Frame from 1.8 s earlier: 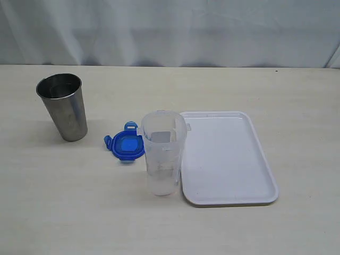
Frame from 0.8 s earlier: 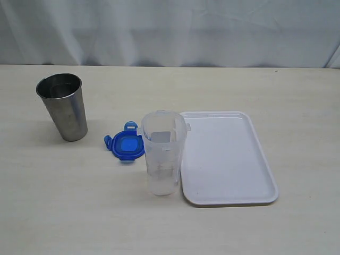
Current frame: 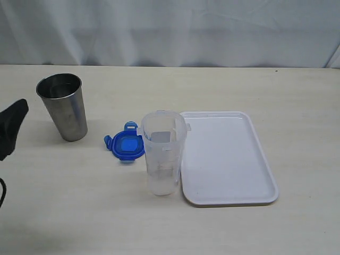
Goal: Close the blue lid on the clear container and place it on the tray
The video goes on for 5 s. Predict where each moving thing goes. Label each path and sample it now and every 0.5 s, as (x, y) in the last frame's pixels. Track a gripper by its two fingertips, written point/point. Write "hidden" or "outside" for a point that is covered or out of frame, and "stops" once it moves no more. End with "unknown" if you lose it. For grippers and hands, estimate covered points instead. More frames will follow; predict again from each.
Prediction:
robot's left gripper: outside/(26, 104) (7, 98)/(57, 115) (33, 98)/(75, 113) (43, 96)/(82, 110) (45, 91)/(84, 104) (46, 92)/(84, 103) (46, 92)/(84, 103) (50, 82)/(87, 95) (51, 87)/(88, 100) (54, 94)/(90, 106) (54, 90)/(90, 102)

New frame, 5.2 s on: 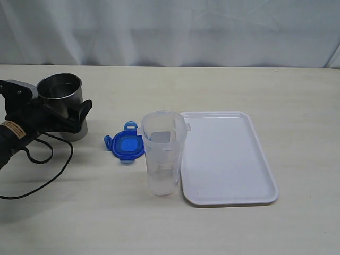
stainless steel cup: (64, 106) (64, 106) (70, 100) (76, 93) (92, 89) (123, 90) (127, 87) (131, 87) (132, 86) (133, 85) (132, 81)
robot's left gripper: (54, 90)/(90, 102) (59, 91)/(87, 101) (64, 93)/(91, 104) (68, 87)/(94, 98) (94, 62)/(120, 78) (126, 72)/(147, 96) (130, 64)/(151, 88) (137, 70)/(154, 99) (140, 69)/(156, 101) (141, 69)/(156, 102) (138, 63)/(156, 94)

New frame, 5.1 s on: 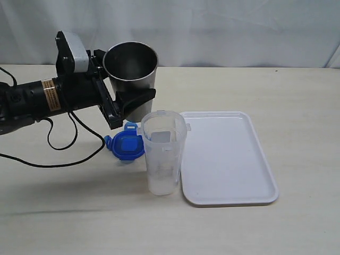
stainless steel cup: (132, 80) (140, 83) (141, 83) stops
robot's left gripper: (139, 61)/(156, 91) (148, 66)/(164, 97) (149, 66)/(164, 102) (150, 64)/(163, 104) (150, 62)/(162, 104) (150, 61)/(161, 103) (150, 61)/(160, 104) (150, 61)/(159, 104) (148, 59)/(157, 101) stops

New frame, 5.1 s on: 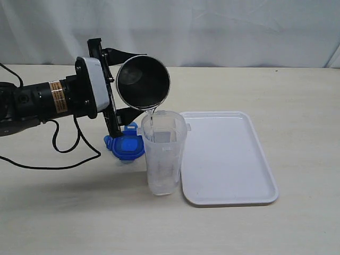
stainless steel cup: (143, 82) (137, 74) (98, 62) (72, 65) (78, 79) stops
robot's left gripper: (148, 58)/(156, 101) (142, 56)/(158, 93) (87, 47)/(115, 60) (68, 52)/(94, 58) (73, 65)/(98, 73) (73, 65)/(98, 73) (71, 63)/(100, 73) (69, 72)/(98, 82) (61, 76)/(92, 87) (56, 81)/(82, 91) (62, 99)/(66, 100)

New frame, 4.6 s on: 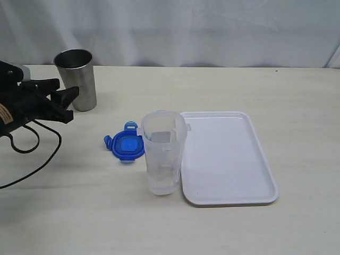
blue plastic lid: (128, 144) (128, 144) (128, 144) (128, 144) (128, 144) (128, 144) (125, 147) (120, 139) (110, 105) (122, 74) (142, 57)
robot's left gripper: (61, 81)/(80, 89) (44, 106)/(48, 107) (35, 130)/(39, 130) (89, 134)/(102, 133) (98, 135)/(114, 137) (101, 137)/(114, 137) (106, 137)/(110, 137) (105, 127)/(106, 127) (100, 81)/(101, 81) (109, 46)/(110, 47) (143, 35)/(144, 37)

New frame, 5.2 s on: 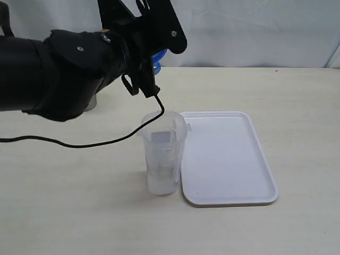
blue plastic lid: (148, 53) (154, 65) (159, 76) (162, 81) (162, 83) (163, 87) (164, 93) (166, 101) (165, 107) (161, 110) (156, 113)
robot's left gripper: (149, 30)/(150, 32) (144, 60)/(145, 62) (152, 66)/(152, 67) (166, 70)/(166, 72) (152, 73)/(153, 75) (167, 80)/(167, 81) (170, 87)/(170, 89) (176, 95)/(177, 97) (178, 111)/(178, 112) (165, 127)/(165, 128) (166, 130)/(166, 132)

